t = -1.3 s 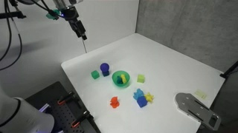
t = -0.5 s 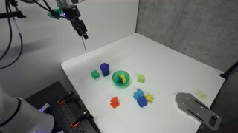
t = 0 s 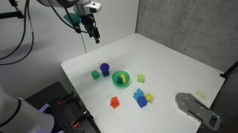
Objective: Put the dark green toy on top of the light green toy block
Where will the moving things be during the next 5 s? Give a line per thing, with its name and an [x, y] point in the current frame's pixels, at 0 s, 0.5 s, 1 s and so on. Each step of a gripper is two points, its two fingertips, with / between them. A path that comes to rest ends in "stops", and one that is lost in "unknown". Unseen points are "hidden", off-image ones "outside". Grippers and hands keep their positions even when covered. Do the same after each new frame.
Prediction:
dark green toy: [119, 80] [119, 80] [119, 80] [119, 80] [119, 80] [119, 80] [119, 80] [120, 75] [120, 70] [126, 69] [134, 69]
gripper: [97, 43]/[91, 37] [105, 51]/[99, 45] [111, 60]/[105, 54] [117, 70]/[111, 64] [121, 77]/[116, 70] [121, 81]/[116, 75] [120, 83]/[116, 77] [119, 79]/[117, 77] [119, 70]/[118, 69] [123, 66]/[122, 65] [133, 69]/[132, 68]

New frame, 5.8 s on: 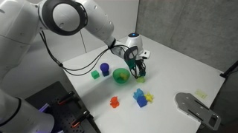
gripper: [141, 72]/[140, 71] [142, 73]/[142, 72] [142, 72]/[141, 71] [141, 72]/[140, 71] [141, 73]/[140, 72] [141, 73]/[139, 72] [141, 73]/[137, 68] [138, 65]/[134, 58] [132, 59]/[127, 53] [127, 57]/[121, 51] [121, 51]/[115, 45]

